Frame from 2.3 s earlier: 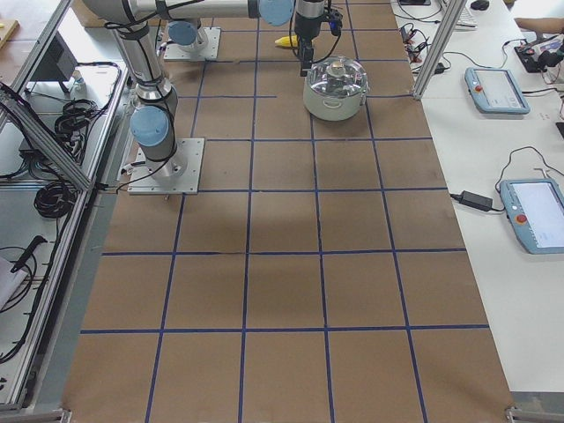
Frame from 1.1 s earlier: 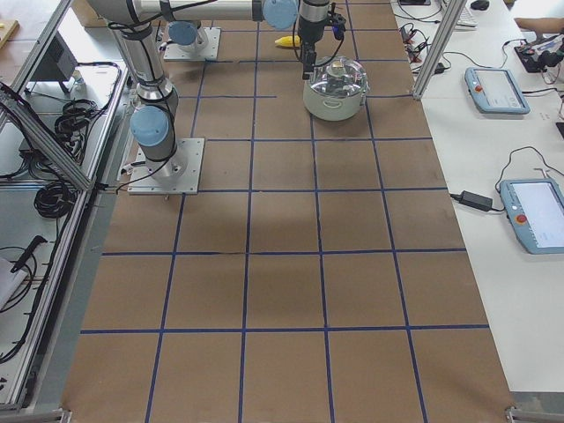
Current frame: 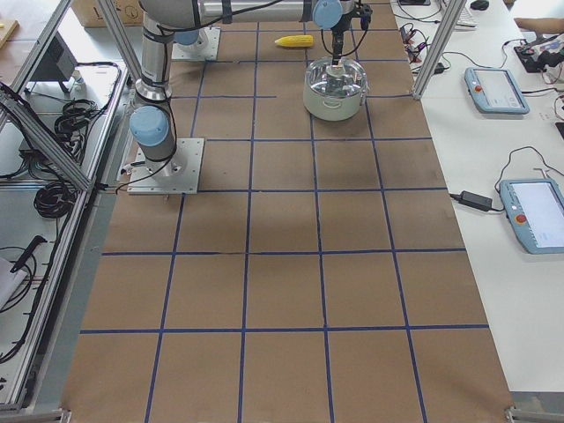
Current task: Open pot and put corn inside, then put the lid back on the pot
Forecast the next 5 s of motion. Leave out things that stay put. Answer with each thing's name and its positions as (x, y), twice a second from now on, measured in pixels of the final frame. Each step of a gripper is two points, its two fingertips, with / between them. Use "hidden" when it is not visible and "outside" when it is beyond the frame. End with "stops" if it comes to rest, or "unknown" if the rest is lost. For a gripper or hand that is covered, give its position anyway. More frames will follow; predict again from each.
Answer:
glass pot lid: (337, 77) (337, 77) (337, 77) (337, 76) (339, 75) (348, 79) (355, 88) (353, 116) (350, 144) (349, 151) (349, 151)
yellow corn cob: (294, 41) (294, 41) (294, 41) (294, 41) (294, 41) hidden hidden hidden hidden hidden (302, 3)
robot's left gripper: (297, 6)/(300, 16) (305, 23)/(307, 34) (302, 33)/(304, 44) (302, 32)/(303, 43) (303, 33)/(304, 41) (303, 29)/(304, 31) (308, 10)/(309, 12) outside stops
robot's right gripper: (339, 50)/(337, 66) (341, 62)/(339, 76) (339, 60)/(336, 75) (338, 64)/(337, 74) (340, 63)/(338, 71) (346, 53)/(345, 62) (358, 71)/(358, 80) (364, 112)/(366, 123) (354, 137)/(355, 148) stops

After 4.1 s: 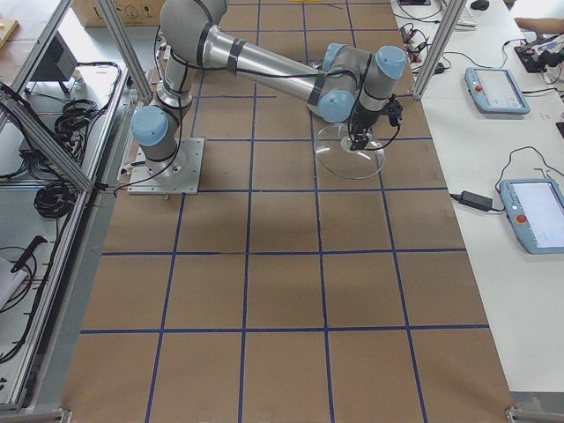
glass pot lid: (349, 151) (349, 151) (349, 151) (349, 151) (350, 151) (350, 151) (351, 149) (354, 139) (349, 117) (342, 93) (338, 77)
yellow corn cob: hidden hidden (302, 3) hidden hidden hidden hidden (338, 88) stops
robot's left gripper: outside outside outside (320, 15)/(321, 18) (348, 50)/(349, 53) (350, 65)/(351, 68) (347, 61)/(350, 73) (350, 46)/(354, 60) (353, 24)/(358, 37) (355, 0)/(358, 12) outside
robot's right gripper: (352, 139)/(354, 150) (352, 140)/(353, 151) (352, 140)/(353, 151) (352, 140)/(353, 151) (352, 139)/(353, 150) (352, 139)/(353, 150) (353, 138)/(354, 149) (355, 119)/(357, 130) (348, 89)/(349, 99) (340, 71)/(341, 80) (339, 59)/(339, 67)

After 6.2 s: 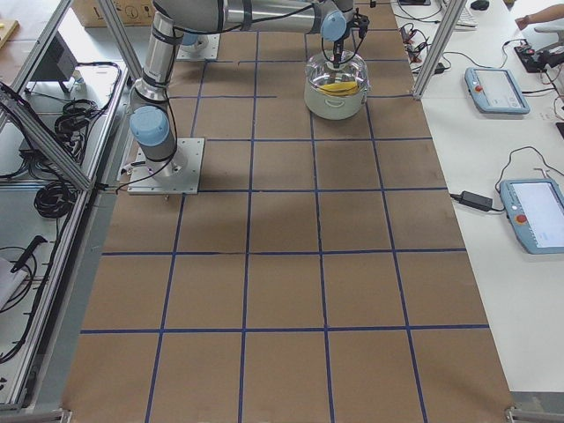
robot's left gripper: outside/(372, 5) outside outside outside outside outside outside outside outside outside outside
robot's right gripper: (337, 61)/(337, 69) (338, 62)/(337, 71) (338, 62)/(338, 70) (339, 63)/(338, 71) (339, 63)/(338, 72) (340, 63)/(339, 72) (343, 55)/(341, 71) (352, 57)/(351, 72) (354, 68)/(355, 73) (357, 62)/(357, 67) (354, 51)/(355, 60)

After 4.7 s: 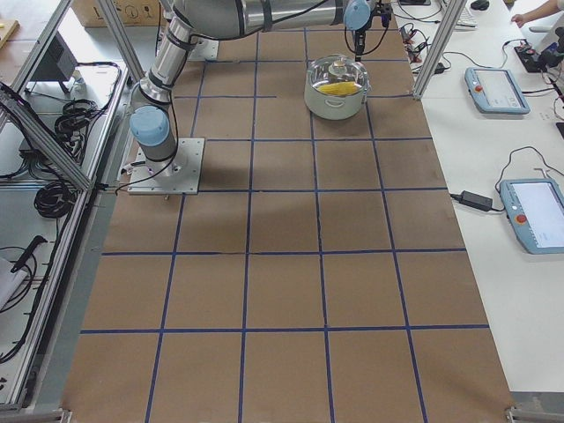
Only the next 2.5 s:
robot's right gripper: (357, 56)/(358, 63) (348, 48)/(352, 61) (327, 53)/(333, 70) (311, 63)/(316, 80) stops

